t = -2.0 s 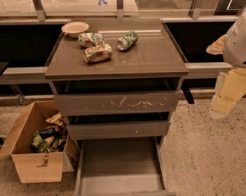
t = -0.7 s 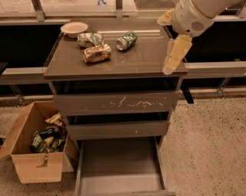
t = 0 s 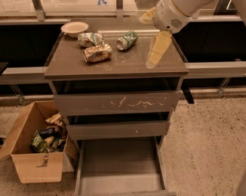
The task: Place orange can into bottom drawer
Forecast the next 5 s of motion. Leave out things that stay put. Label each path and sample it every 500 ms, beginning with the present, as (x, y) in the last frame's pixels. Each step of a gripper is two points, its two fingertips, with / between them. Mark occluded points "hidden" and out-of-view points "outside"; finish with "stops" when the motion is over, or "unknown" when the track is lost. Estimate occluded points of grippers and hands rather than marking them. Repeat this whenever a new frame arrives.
orange can: (98, 53) (98, 53) (98, 53) (98, 53) (98, 53) (98, 53) (98, 53) (95, 55) (94, 54) (95, 52) (101, 47)
robot gripper: (150, 66)/(140, 20) (136, 65)/(129, 22) (125, 65)/(119, 25) (116, 66)/(111, 29) (110, 66)/(106, 32) (104, 67)/(102, 35) (98, 67)/(98, 37) (97, 64)/(96, 46) (96, 62)/(95, 48) (98, 59)/(97, 46) (104, 55)/(102, 39)

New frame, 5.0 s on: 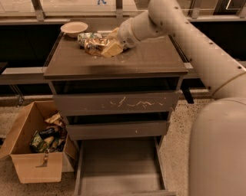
orange can: (101, 47) (113, 50) (117, 54) (122, 63) (140, 88) (149, 106) (151, 116) (151, 136) (145, 150) (136, 162) (126, 173)
robot gripper: (104, 55)/(102, 39) (117, 60)/(115, 42) (121, 63)/(119, 44) (127, 72)/(124, 53) (147, 96)/(141, 78) (155, 114)/(150, 98) (156, 124)/(152, 108) (156, 143)/(152, 128) (149, 157)/(146, 143) (140, 168)/(137, 155) (131, 179)/(128, 166)

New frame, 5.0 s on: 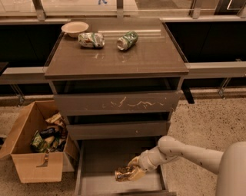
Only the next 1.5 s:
orange can: (126, 173) (121, 177) (117, 177) (115, 176)
robot gripper: (131, 179)/(128, 166) (125, 183)/(122, 171) (121, 183)/(119, 171) (118, 181)/(116, 170)

